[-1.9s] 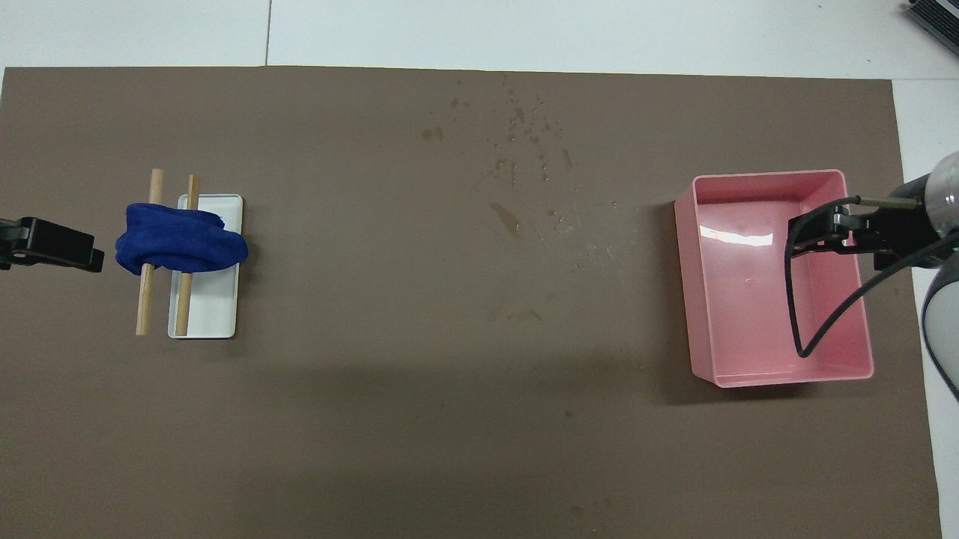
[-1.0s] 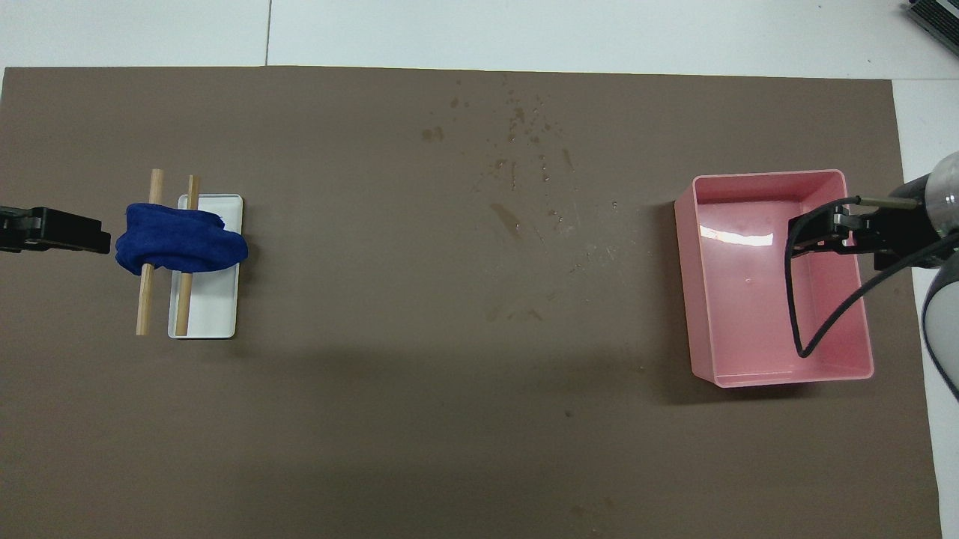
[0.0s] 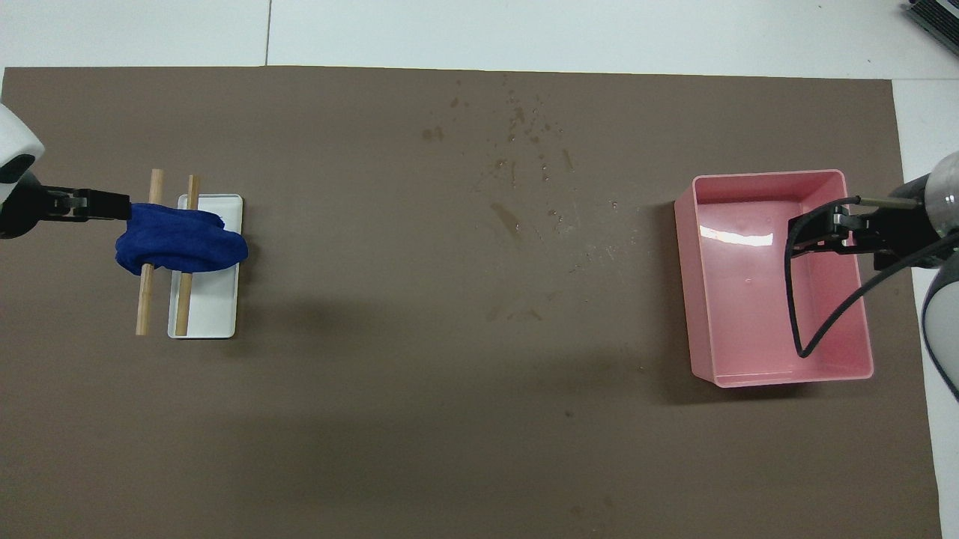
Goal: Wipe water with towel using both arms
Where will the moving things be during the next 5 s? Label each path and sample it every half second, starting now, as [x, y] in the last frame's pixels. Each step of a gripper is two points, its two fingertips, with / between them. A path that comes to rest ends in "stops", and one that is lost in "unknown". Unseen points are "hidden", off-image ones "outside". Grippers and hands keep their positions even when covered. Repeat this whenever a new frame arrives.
blue towel: [180, 240] [180, 239] [182, 238] [171, 237] [204, 221] [278, 217] [347, 236] [409, 246] [458, 261] [463, 271] [464, 266]
robot's left gripper: [123, 208]/[46, 207] [174, 225]/[112, 230] [154, 234]/[131, 236] [132, 233]/[125, 234] [152, 203]/[148, 209] [233, 188]/[232, 198] [317, 213]/[315, 223] [368, 214]/[368, 224] [440, 233]/[439, 244] [445, 240]/[444, 251] [445, 240]/[443, 251]
robot's right gripper: [875, 261]/[793, 249] [875, 261]/[793, 249] [875, 261]/[793, 249] [875, 261]/[793, 249] [875, 261]/[793, 249] [853, 257]/[773, 243] [702, 265]/[642, 214] [570, 255]/[542, 178] [497, 269]/[481, 187] [474, 276]/[463, 227] [470, 260]/[467, 247]

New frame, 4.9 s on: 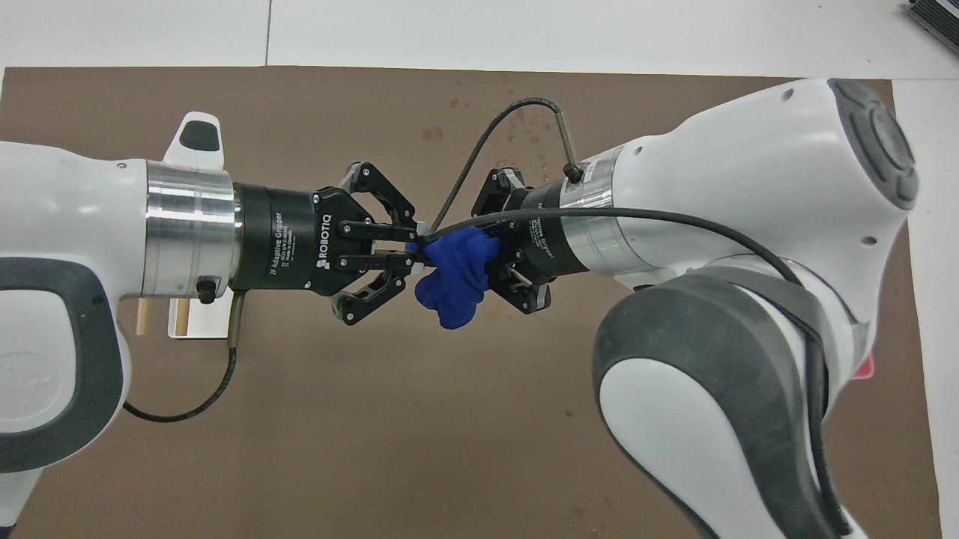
blue towel: [458, 274] [487, 234] [514, 194] [510, 144] [505, 159] [507, 190] [510, 225] [524, 275] [558, 335] [662, 331] [775, 297]
robot's left gripper: [445, 240]/[443, 251] [441, 222]/[435, 262] [364, 175]/[336, 255] [237, 168]/[183, 218] [130, 235]/[51, 239] [130, 255]/[43, 249] [124, 263]/[40, 259] stops
robot's right gripper: [467, 261]/[464, 248] [487, 241]/[484, 230] [527, 172]/[523, 161] [517, 125]/[514, 117] [512, 136]/[508, 129] [512, 188]/[508, 183] [517, 232]/[512, 227] [532, 281]/[527, 276] [560, 352]/[554, 347] [673, 329]/[665, 323] [785, 288]/[777, 284]

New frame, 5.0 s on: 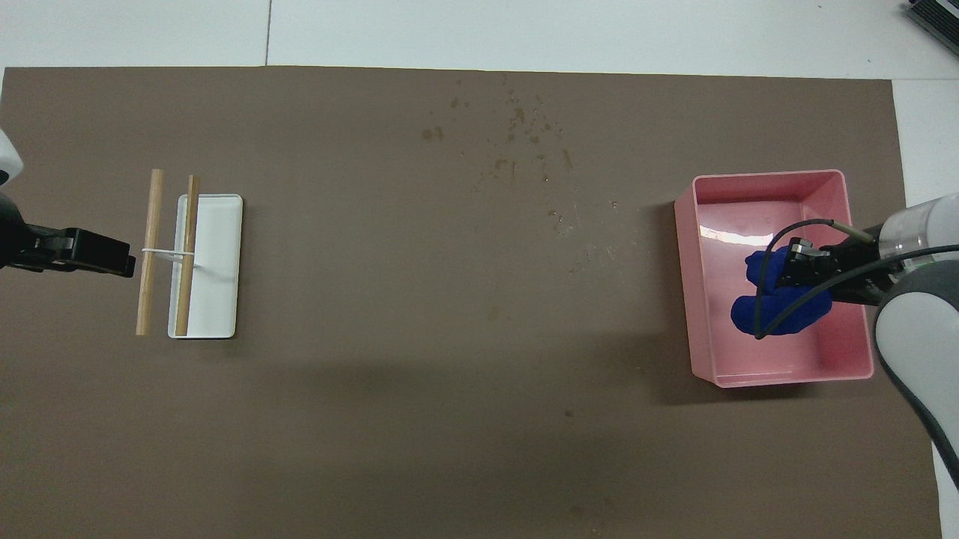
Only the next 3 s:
blue towel: [781, 295] [760, 304] [743, 311] stops
robot's right gripper: [787, 287]/[778, 283] [770, 300]/[762, 298] [799, 290]/[756, 285] [869, 247]/[795, 242] [912, 277]/[824, 266] [906, 257]/[823, 247] [906, 271]/[818, 261]

